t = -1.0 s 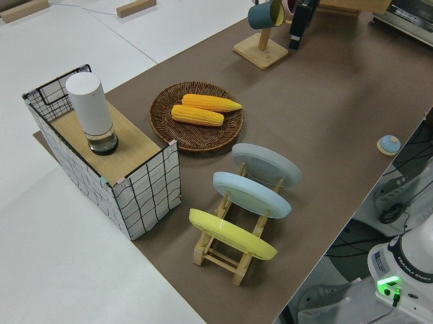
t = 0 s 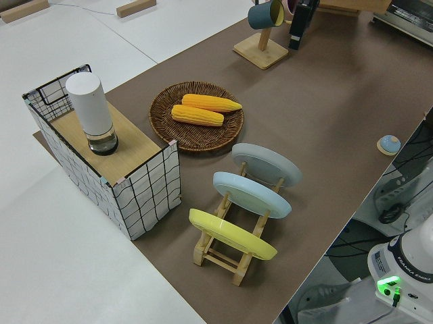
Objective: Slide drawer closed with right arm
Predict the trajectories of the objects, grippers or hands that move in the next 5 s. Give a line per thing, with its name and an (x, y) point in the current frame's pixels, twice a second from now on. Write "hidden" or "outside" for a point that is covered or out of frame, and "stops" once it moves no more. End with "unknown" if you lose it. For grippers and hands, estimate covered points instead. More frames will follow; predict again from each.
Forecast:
wooden drawer: (353, 3) (353, 3) (353, 3) (353, 3) (353, 3) (353, 3) (353, 3) (350, 3) (346, 2) (341, 1) (340, 1)

